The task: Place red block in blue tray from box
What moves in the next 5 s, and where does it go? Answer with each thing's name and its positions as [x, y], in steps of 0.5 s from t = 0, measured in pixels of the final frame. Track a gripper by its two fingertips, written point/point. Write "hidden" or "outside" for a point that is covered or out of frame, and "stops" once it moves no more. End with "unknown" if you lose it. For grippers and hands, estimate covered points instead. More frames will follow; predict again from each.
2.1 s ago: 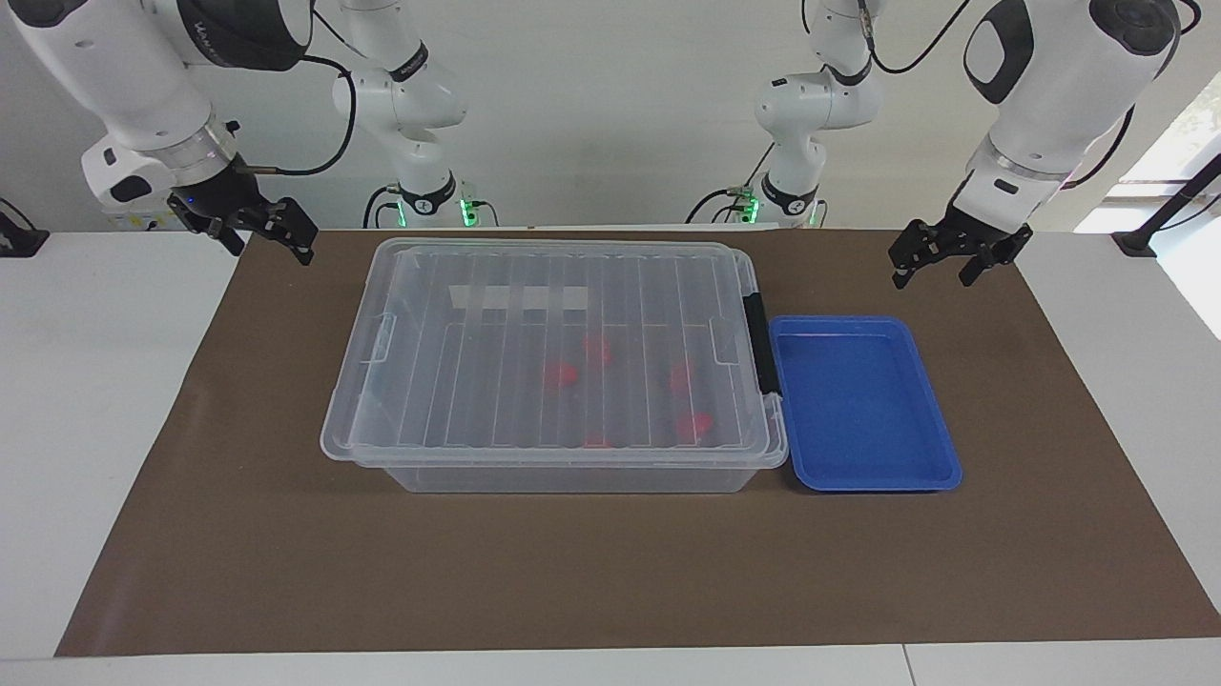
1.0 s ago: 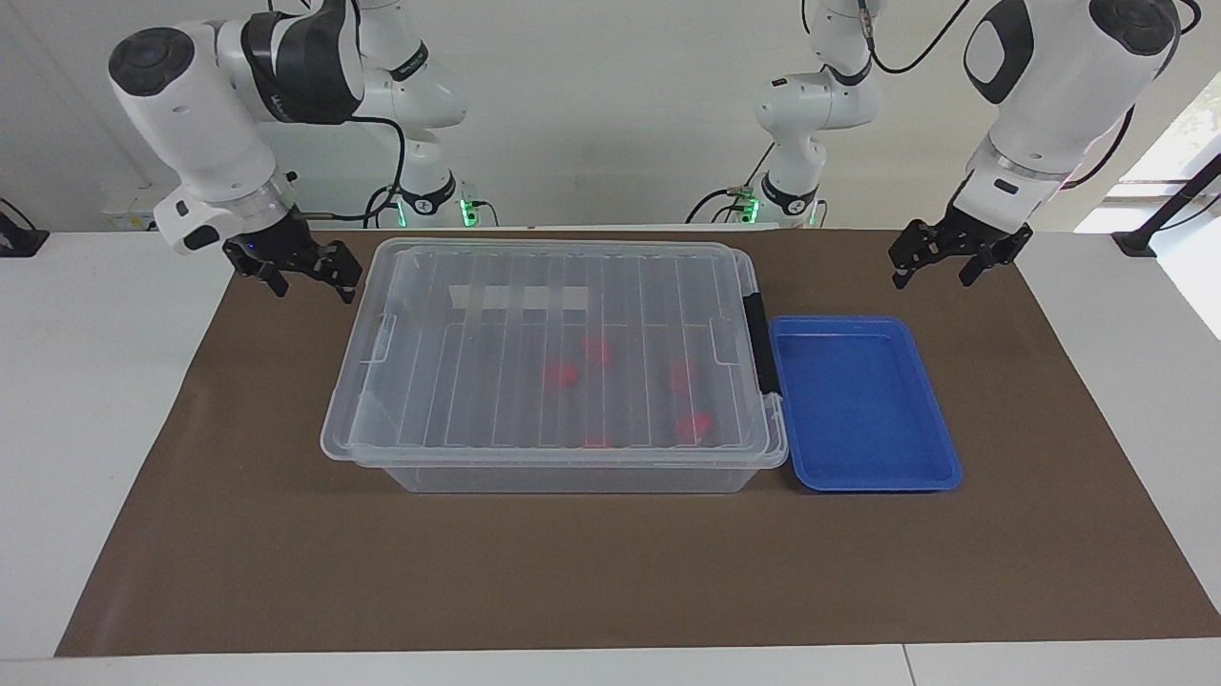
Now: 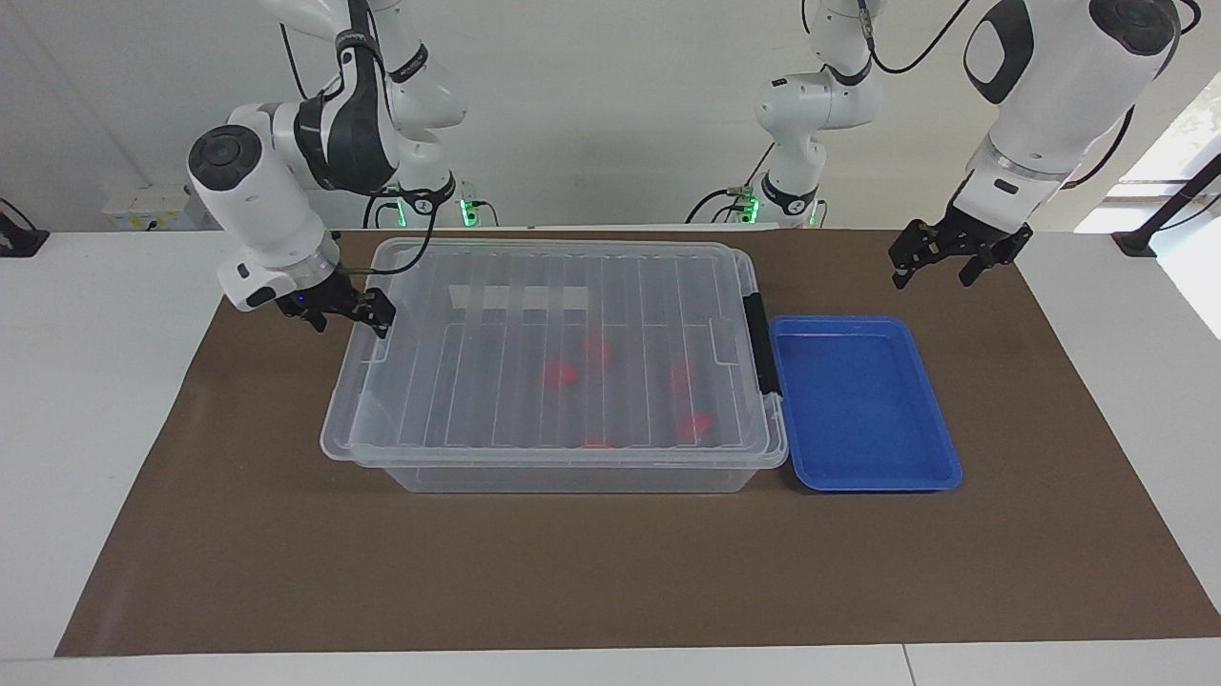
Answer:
clear plastic box lid: [551, 347] [537, 347] [508, 345] [479, 345] [454, 345] [419, 343] [410, 343] stops
robot's left gripper: [905, 282]/[967, 278] [905, 282]/[967, 278] [904, 282]/[967, 278] [891, 268]/[955, 265] [898, 270]/[961, 267] [914, 289]/[977, 284] [913, 294]/[976, 289] [835, 303]/[898, 300] [721, 317]/[779, 312] [672, 342]/[725, 335] [661, 354]/[711, 348]
robot's right gripper: [324, 327]/[381, 333] [305, 327]/[363, 332] [269, 326]/[327, 329] [240, 322]/[297, 324] [223, 320]/[281, 321] [190, 316]/[249, 315] [182, 314]/[241, 313] [176, 313]/[237, 312] [189, 278]/[257, 277] [217, 263]/[286, 263] [223, 265]/[292, 265]

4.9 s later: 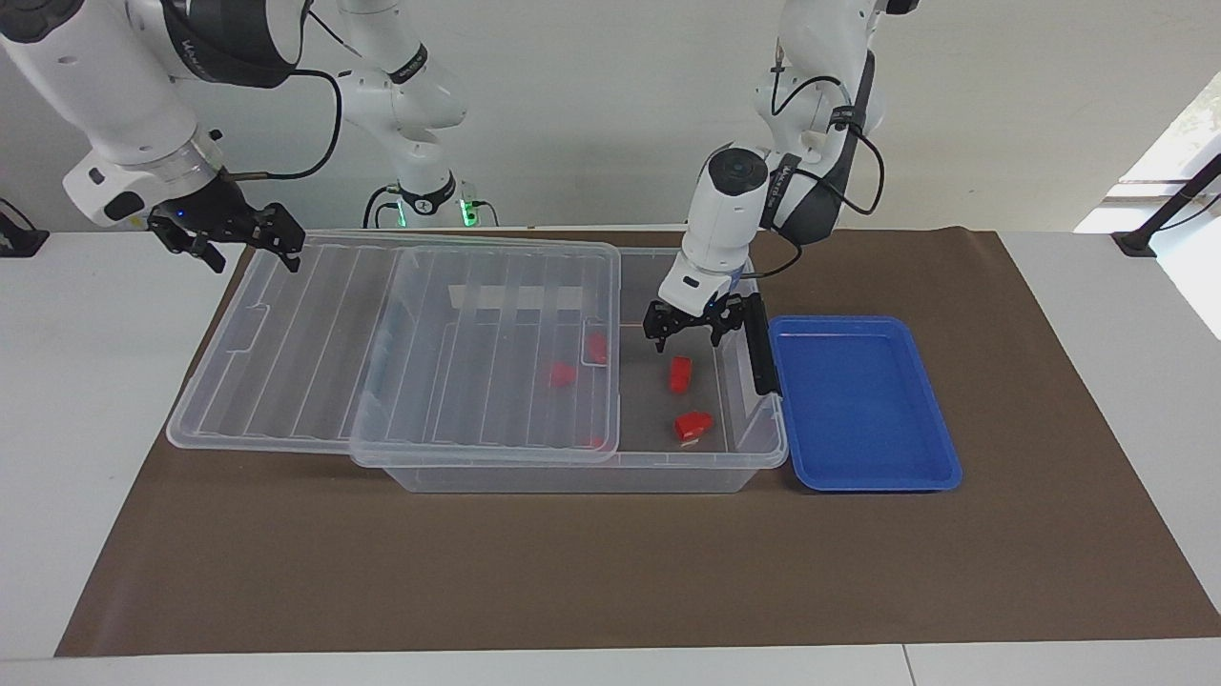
red block: [681, 375] [681, 375] [681, 375] [680, 375] [689, 364] [731, 356] [792, 358] [853, 360] [865, 395] [863, 415] [862, 417]
robot's left gripper: [663, 352]/[713, 346] [654, 361]/[702, 356] [654, 366]/[696, 361] [667, 368]/[684, 366] [673, 362]/[690, 360] [696, 328]/[715, 325] [743, 311]/[763, 308] [847, 338]/[867, 336] [857, 389]/[875, 388] [856, 406]/[876, 404] [858, 378]/[911, 374]
robot's right gripper: [223, 265]/[292, 265] [222, 266]/[292, 266] [222, 266]/[292, 266] [222, 266]/[292, 266] [222, 266]/[292, 266] [222, 266]/[292, 266] [222, 266]/[291, 266] [221, 266]/[291, 266] [221, 266]/[290, 266] [222, 268]/[283, 268] [173, 295]/[179, 295]

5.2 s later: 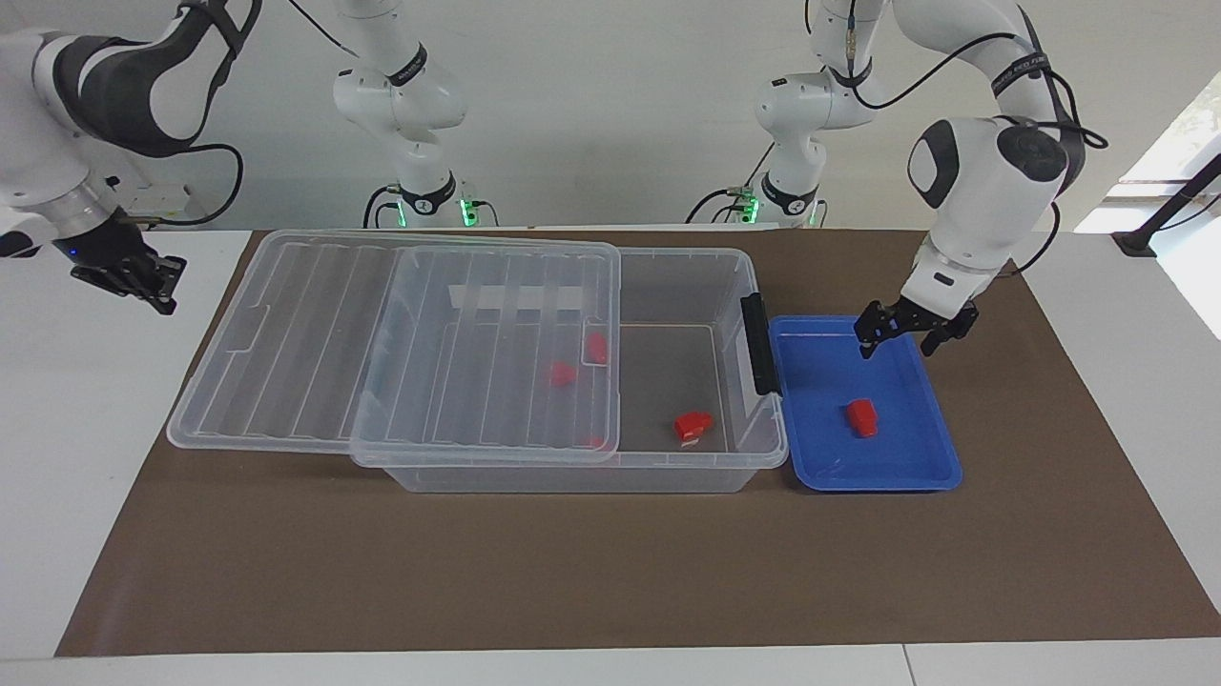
clear plastic box lid: [408, 343] [408, 343] [423, 344] [475, 347] [502, 347] [525, 347] [536, 347] [544, 347] stops
robot's left gripper: [870, 357]/[926, 354] [897, 306]/[959, 303] [907, 280]/[971, 276] stops
robot's right gripper: [167, 307]/[168, 307] [190, 332]/[191, 332] [220, 340]/[220, 340] [270, 350]/[271, 350] [298, 350]/[299, 350] [320, 352]/[321, 352] [332, 352]/[333, 352] [342, 352]/[343, 353] stops

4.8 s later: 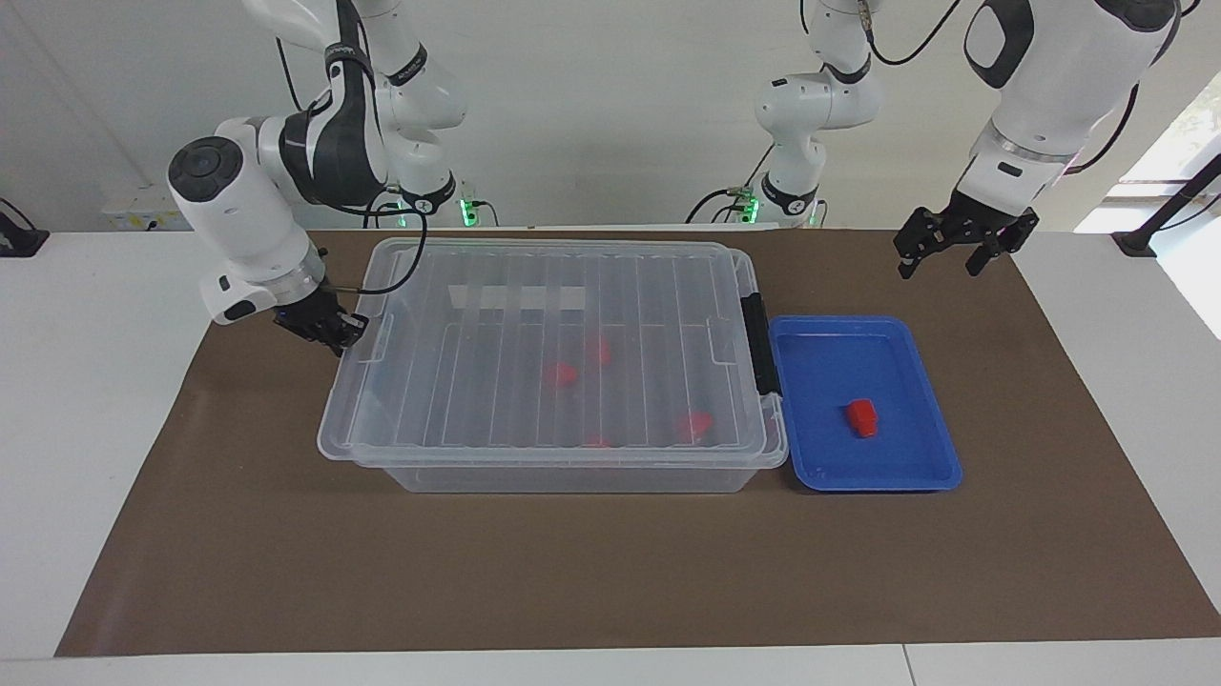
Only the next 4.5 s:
robot's right gripper: [344, 352]/[344, 352] [347, 351]/[348, 352] [328, 329]/[329, 329] [269, 269]/[269, 270] [249, 260]/[292, 269] [242, 257]/[306, 268] stops

